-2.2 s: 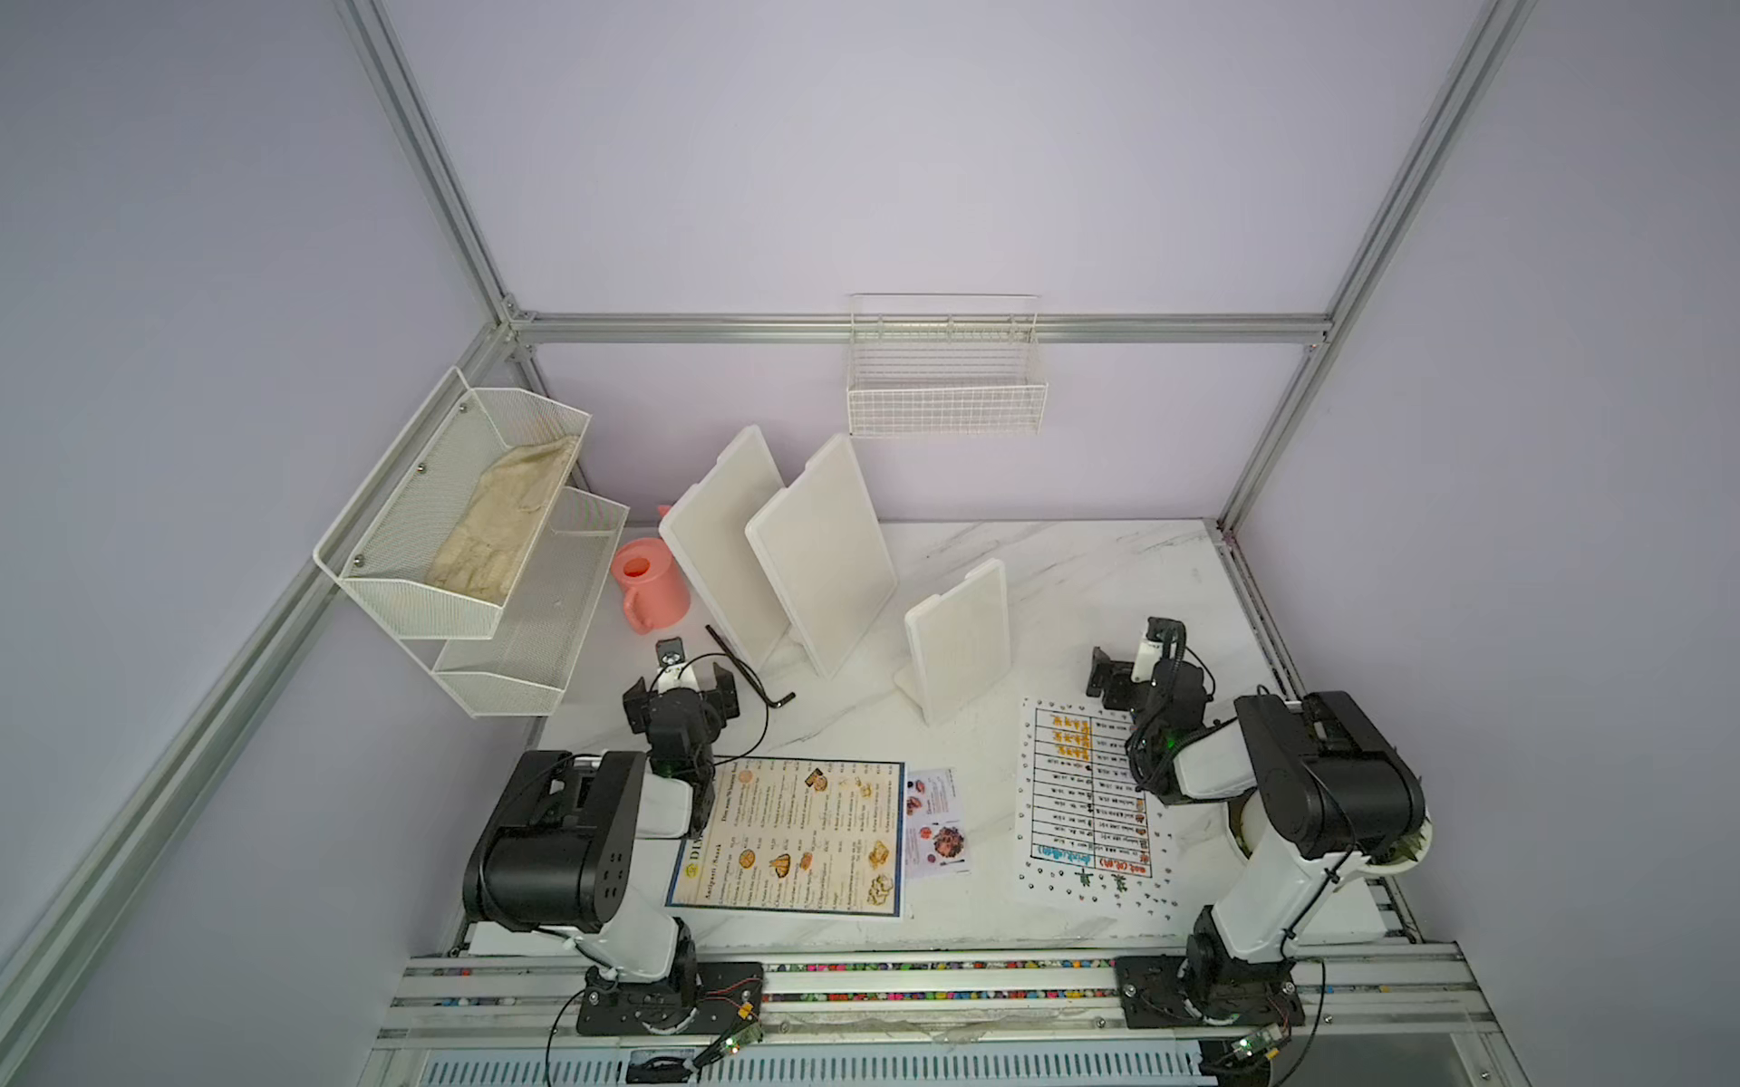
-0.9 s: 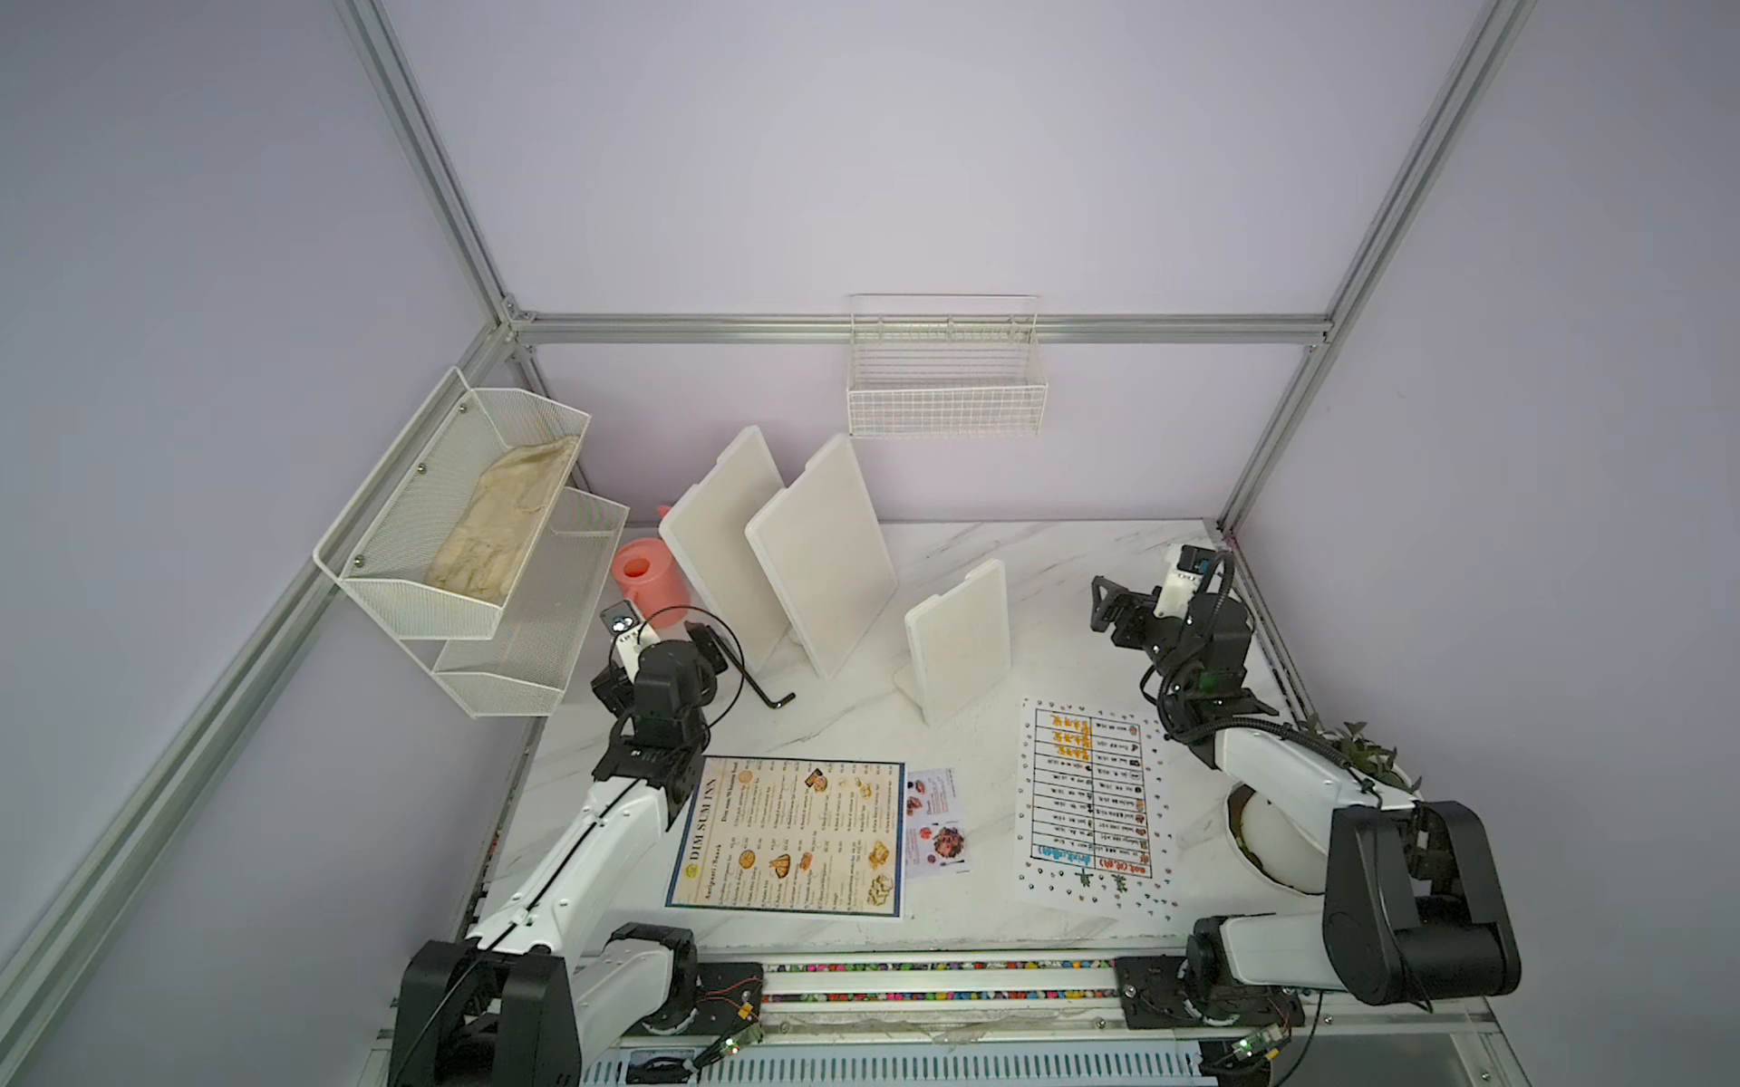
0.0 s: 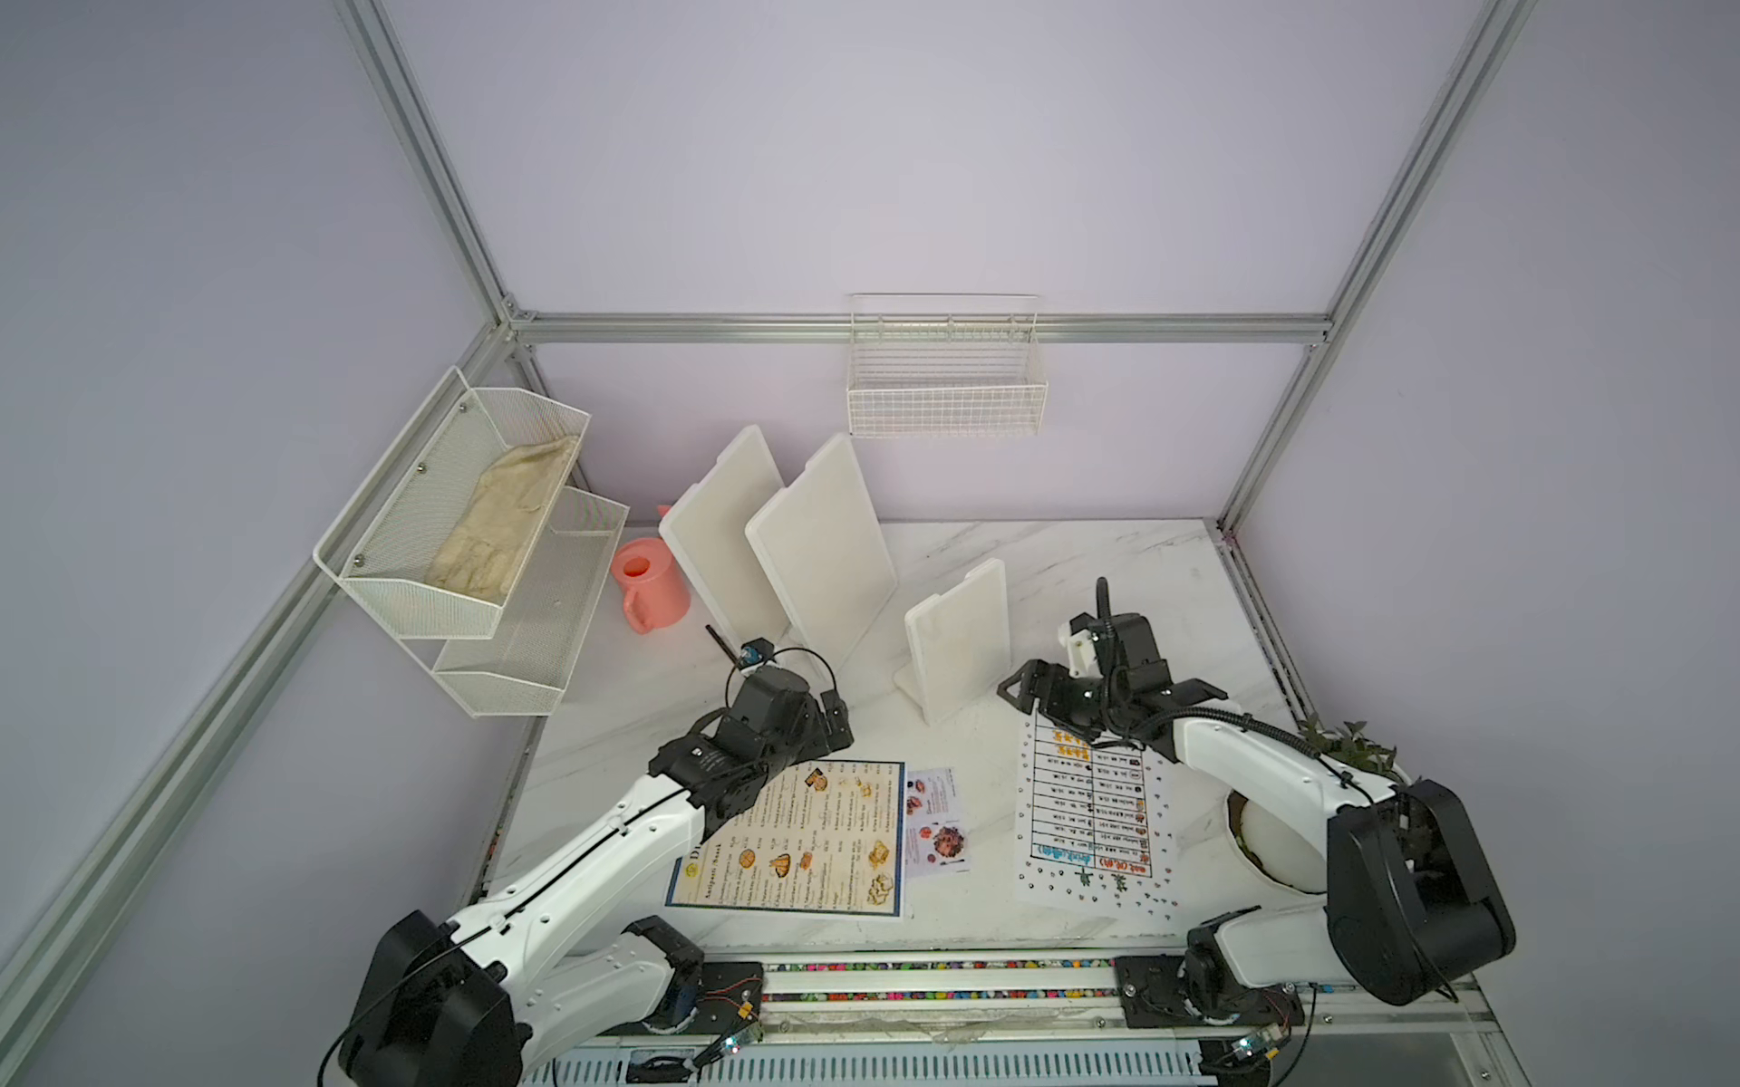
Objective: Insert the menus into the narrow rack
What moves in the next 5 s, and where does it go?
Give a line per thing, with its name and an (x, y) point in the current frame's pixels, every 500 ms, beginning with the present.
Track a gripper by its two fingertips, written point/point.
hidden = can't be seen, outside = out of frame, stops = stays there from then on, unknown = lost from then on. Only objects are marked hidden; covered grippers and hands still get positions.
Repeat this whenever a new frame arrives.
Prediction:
robot's left gripper: (777, 729)/(844, 709) (842, 742)/(907, 729) (860, 737)/(924, 724) (879, 708)/(941, 694) (863, 699)/(924, 681) (853, 699)/(914, 679) (853, 695)/(913, 674) (833, 702)/(896, 681) (835, 795)/(903, 785) (807, 830)/(876, 814) (803, 836)/(873, 821)
robot's right gripper: (1002, 688)/(1044, 709) (1004, 703)/(1038, 723) (1022, 624)/(1046, 647) (1003, 613)/(1023, 636) (1001, 638)/(1020, 662) (998, 644)/(1018, 667) (993, 655)/(1013, 677) (1010, 660)/(1035, 680) (969, 764)/(999, 780) (958, 794)/(990, 811) (958, 798)/(990, 815)

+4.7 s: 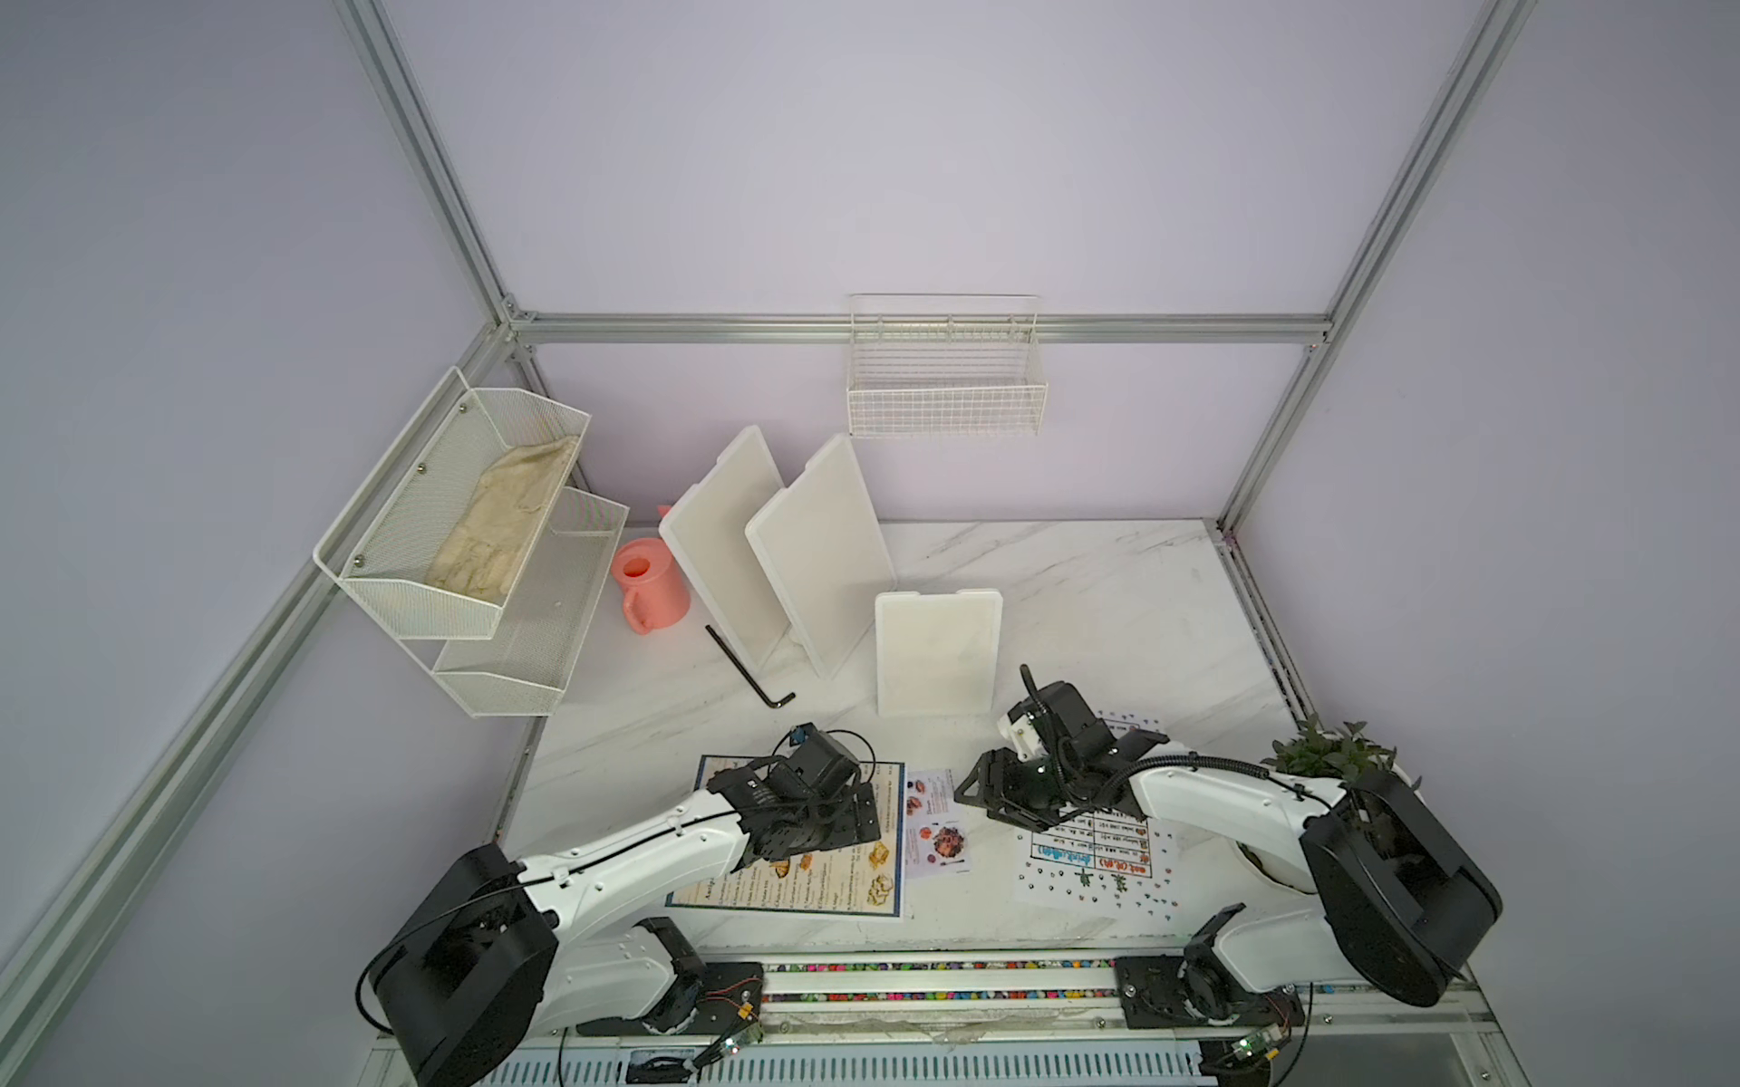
robot's left gripper: (804, 834)/(874, 818) (802, 838)/(872, 823) (807, 833)/(875, 817) (811, 829)/(877, 813) (821, 822)/(883, 808) (835, 816)/(883, 805) (839, 813)/(887, 802) (838, 813)/(888, 802) (818, 828)/(877, 818) (820, 829)/(877, 823) (837, 818)/(886, 812)
robot's right gripper: (958, 796)/(990, 813) (958, 805)/(991, 822) (944, 802)/(976, 818) (936, 800)/(967, 817) (925, 796)/(958, 816) (909, 797)/(936, 816) (902, 803)/(924, 818) (910, 804)/(925, 817) (930, 802)/(945, 816) (929, 792)/(950, 812) (906, 798)/(931, 818)

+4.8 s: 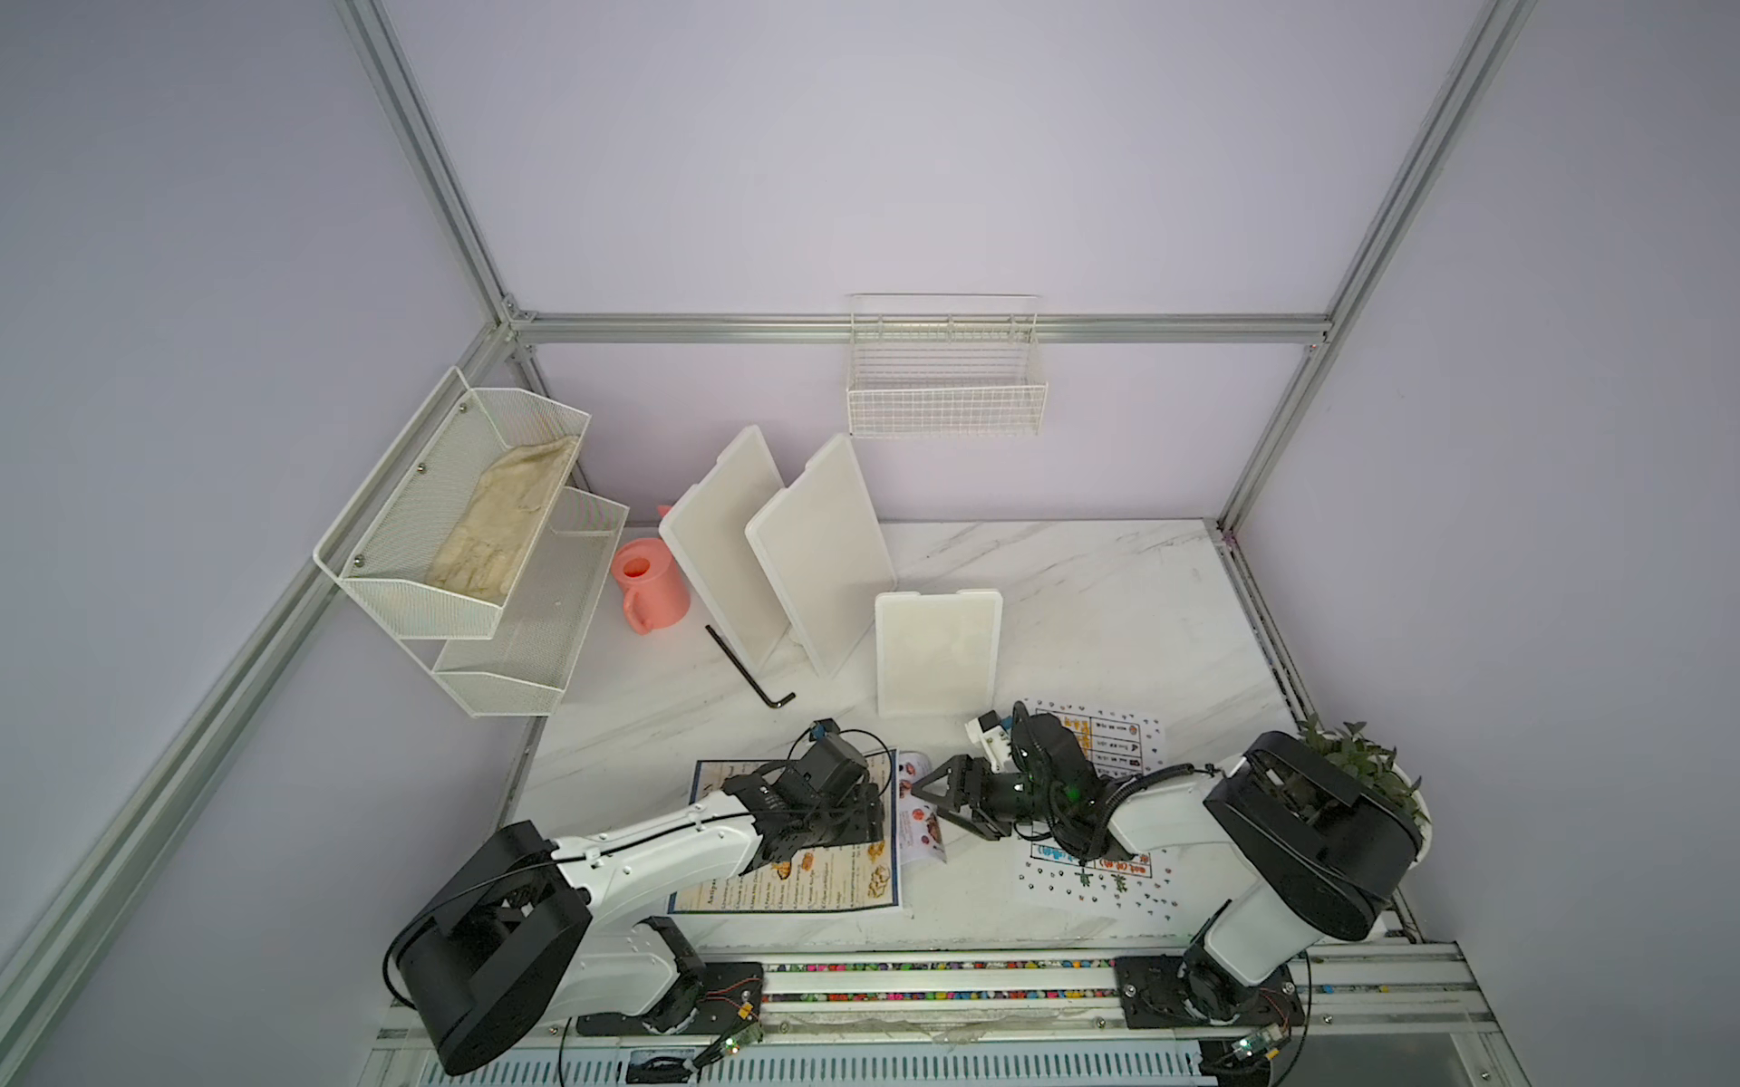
small pink special menu: (905, 807) (905, 808) (905, 810) (927, 800) (947, 788) (960, 765) (957, 733) (938, 712) (935, 726) (935, 718) (923, 698)
robot's left gripper: (832, 822)/(882, 816) (840, 816)/(888, 811) (831, 819)/(884, 813) (831, 819)/(887, 814) (840, 804)/(906, 795) (847, 781)/(900, 753) (863, 754)/(900, 721) (891, 733)/(917, 704) (894, 720)/(910, 704) (889, 730)/(893, 727) (888, 694)/(890, 694)
robot's right gripper: (917, 791)/(943, 813) (901, 801)/(923, 818) (911, 806)/(925, 818) (942, 798)/(955, 811) (976, 776)/(986, 790) (992, 754)/(1003, 767) (982, 712)/(991, 725) (977, 699)/(983, 712) (980, 716)/(989, 730) (980, 712)/(993, 723) (989, 678)/(1031, 691)

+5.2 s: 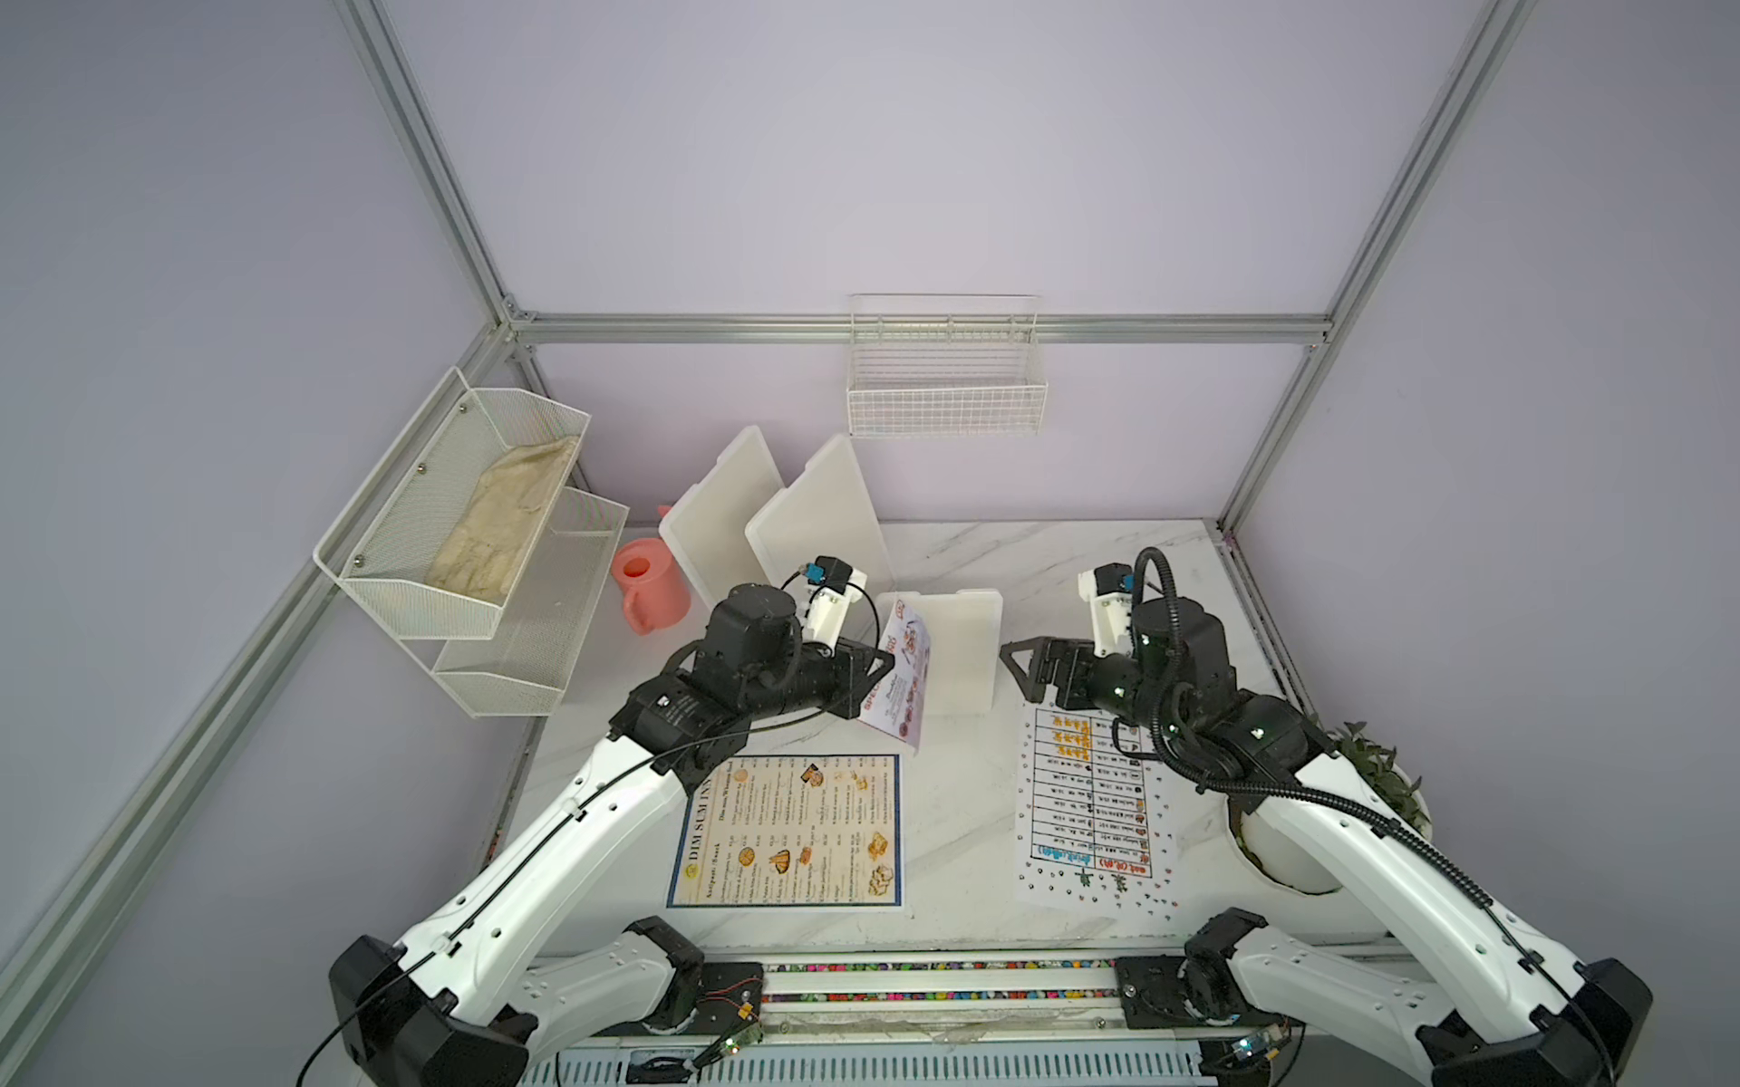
small pink special menu: (897, 671) (905, 641) (922, 674) (920, 657) (925, 645) (937, 620) (949, 564) (949, 508) (947, 483) stops
robot's left gripper: (890, 662)/(894, 663) (898, 631)/(901, 634) (911, 657)/(913, 661) (904, 640)/(906, 644) (894, 616)/(897, 621) (874, 561)/(920, 627) (886, 525)/(934, 587) (900, 482)/(931, 528) (914, 484)/(938, 515) (915, 496)/(937, 513) (917, 519)/(938, 529)
robot's right gripper: (1004, 650)/(1061, 653) (971, 641)/(1006, 600) (958, 644)/(963, 595) (961, 665)/(957, 631) (959, 660)/(957, 640) (964, 622)/(964, 620) (985, 574)/(986, 572) (981, 521)/(982, 520) (985, 491)/(986, 490) stops

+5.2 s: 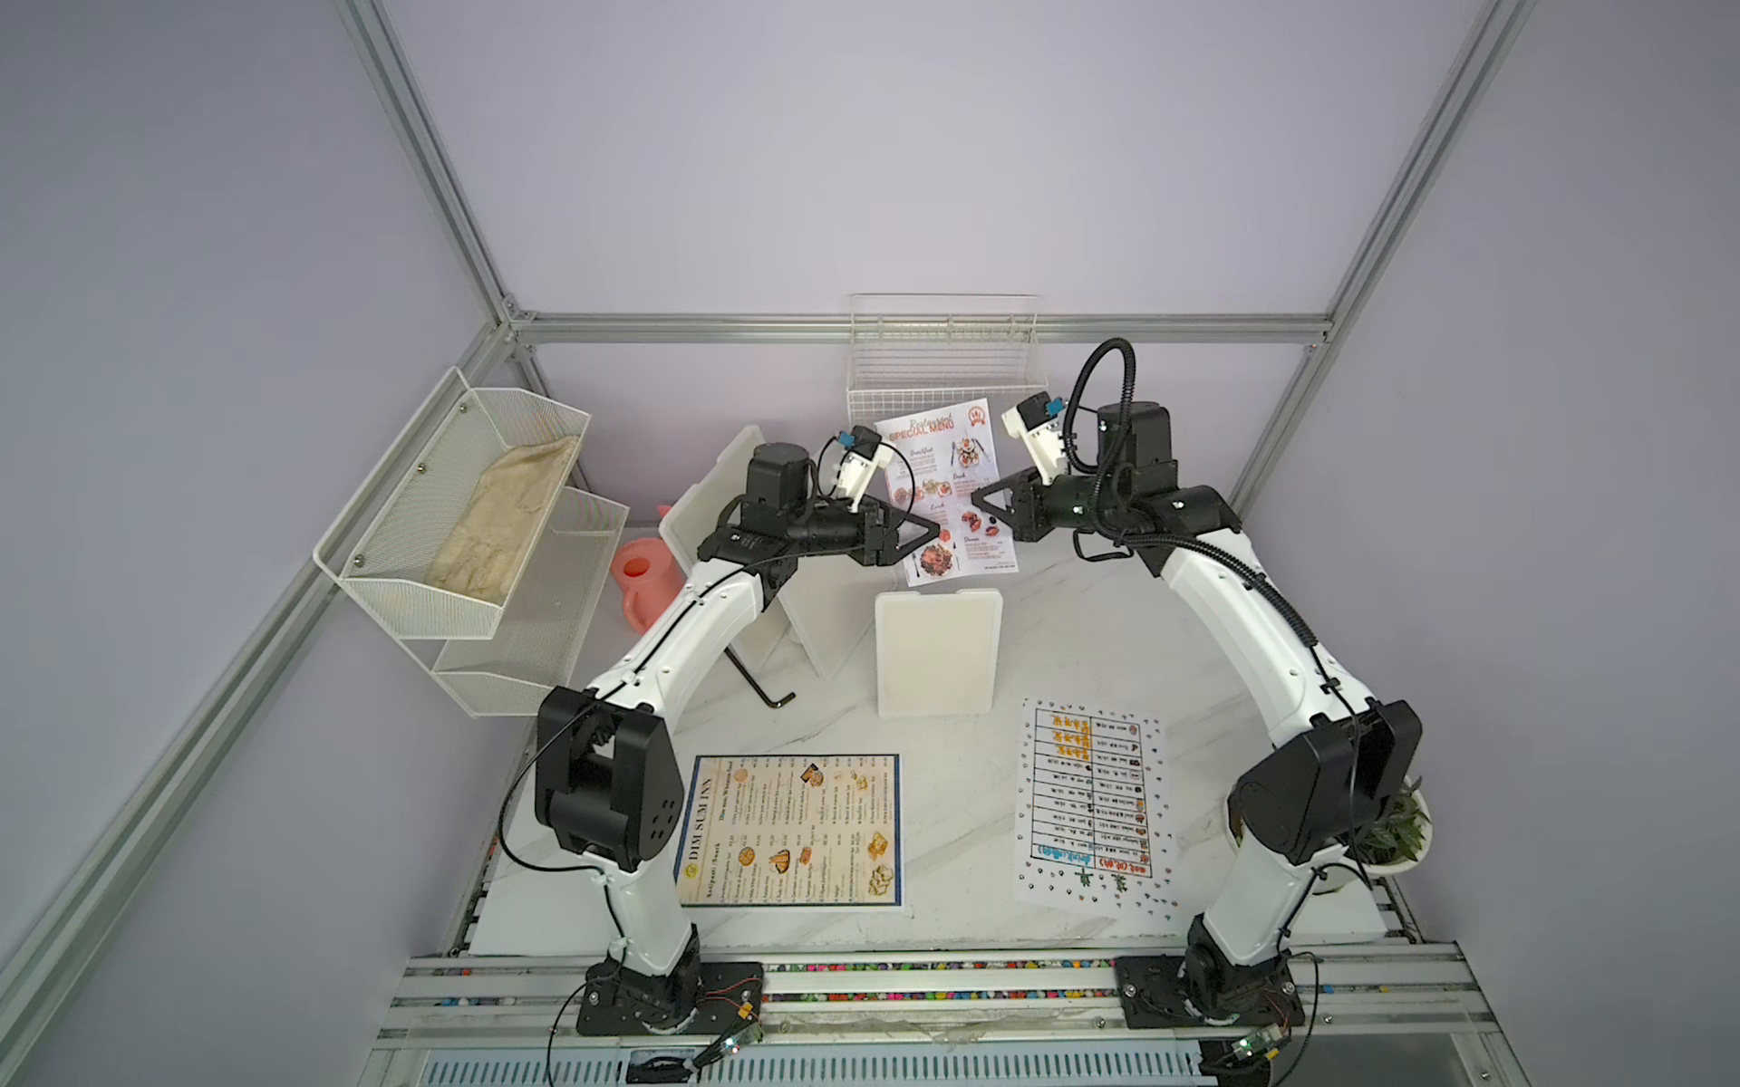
robot's left gripper: (919, 520)/(939, 529) (922, 527)/(942, 534) (915, 511)/(935, 516) (905, 496)/(925, 501) (898, 492)/(918, 497) (885, 493)/(897, 496) stops

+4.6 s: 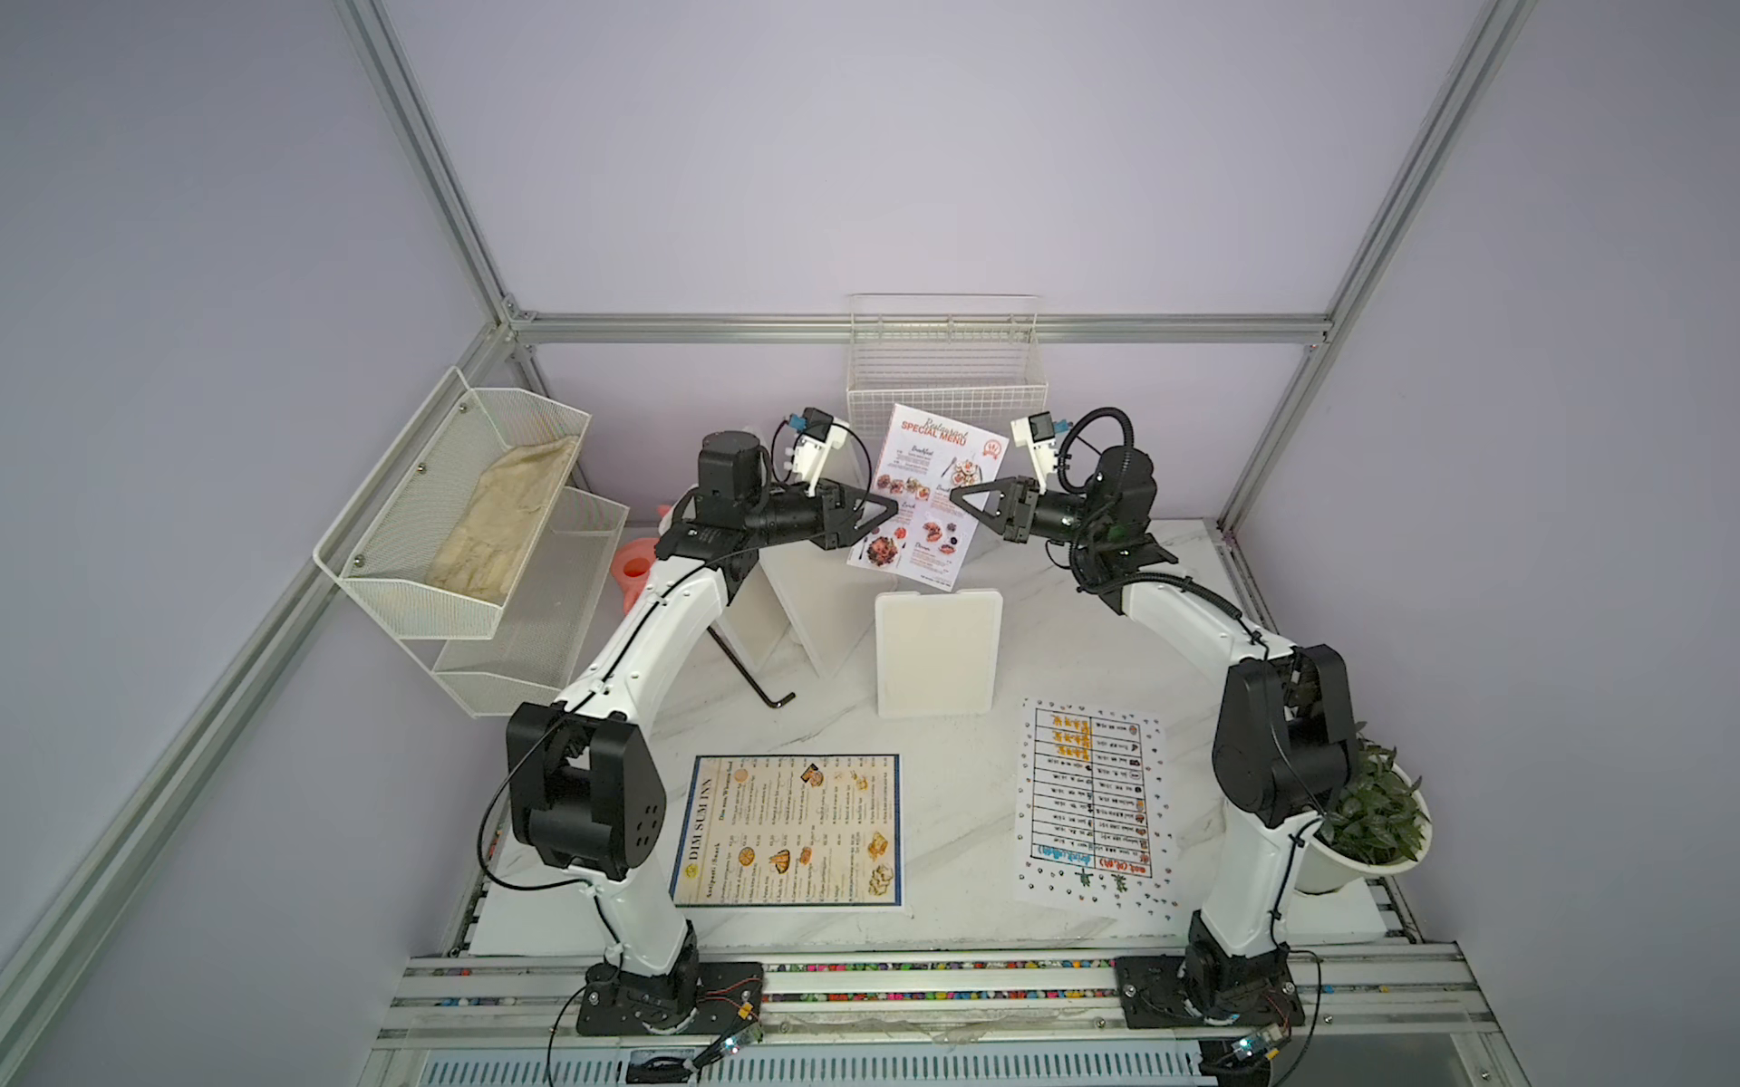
small pink special menu: (927, 497) (927, 501) (927, 507) (927, 513) (937, 516) (949, 519) (961, 521) stops
robot's left gripper: (882, 500)/(897, 506) (882, 502)/(897, 508) (883, 501)/(898, 507) (885, 499)/(900, 507) (885, 509)/(905, 516) (893, 515)/(914, 522) (888, 522)/(918, 531) (894, 541)/(926, 547) (915, 551)/(934, 557) stops
robot's right gripper: (952, 494)/(952, 494) (951, 494)/(952, 493) (951, 508)/(951, 507) (951, 514)/(952, 514) (962, 509)/(963, 508) (977, 514)/(978, 513) stops

